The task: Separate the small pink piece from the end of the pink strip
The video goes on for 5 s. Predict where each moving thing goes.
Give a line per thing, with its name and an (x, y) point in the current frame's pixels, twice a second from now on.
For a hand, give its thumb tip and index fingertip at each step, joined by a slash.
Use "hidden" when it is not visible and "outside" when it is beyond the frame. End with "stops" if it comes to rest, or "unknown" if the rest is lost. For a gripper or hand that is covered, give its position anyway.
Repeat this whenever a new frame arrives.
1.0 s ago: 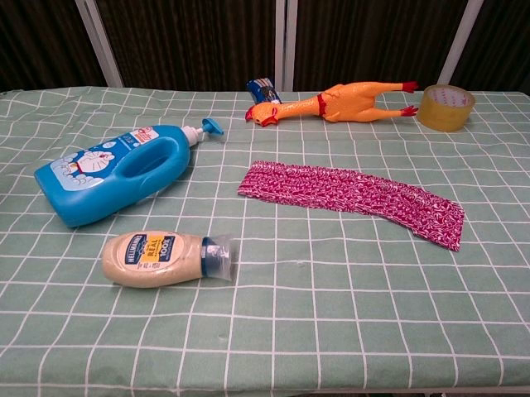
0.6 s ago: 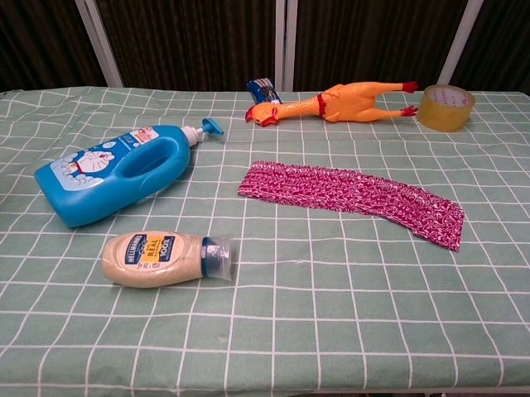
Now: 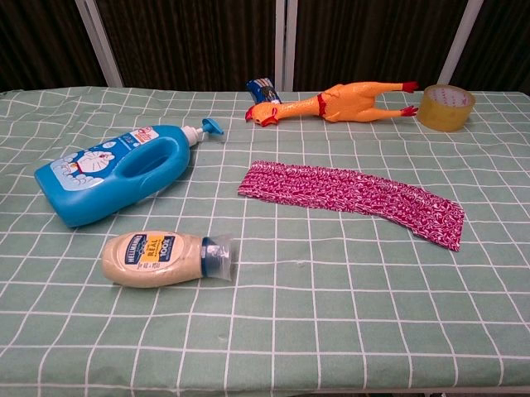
small pink patterned fabric piece: (442, 224) (442, 224) (442, 224) (442, 224) (442, 224) (449, 227) (480, 226) (524, 232) hidden hidden hidden
black and grey robot hand: outside outside (528, 218)/(508, 181) (505, 241)/(454, 211) (489, 242)/(442, 218) (495, 249)/(447, 226) (528, 250)/(479, 227) (528, 256)/(527, 234) outside (519, 219)/(475, 203) (499, 233)/(457, 220)

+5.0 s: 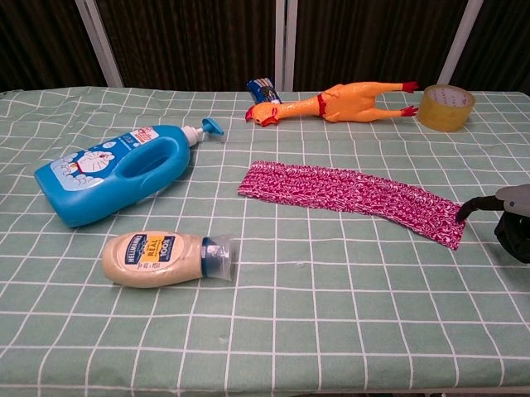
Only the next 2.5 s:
small pink patterned fabric piece: (446, 222) (447, 212) (450, 198) (451, 185) (458, 175) (458, 175)
black and grey robot hand: (499, 233)/(457, 220) (505, 229)/(465, 216) (508, 214)/(470, 202) (506, 195)/(471, 183) (506, 178)/(474, 166) (504, 166)/(471, 152)

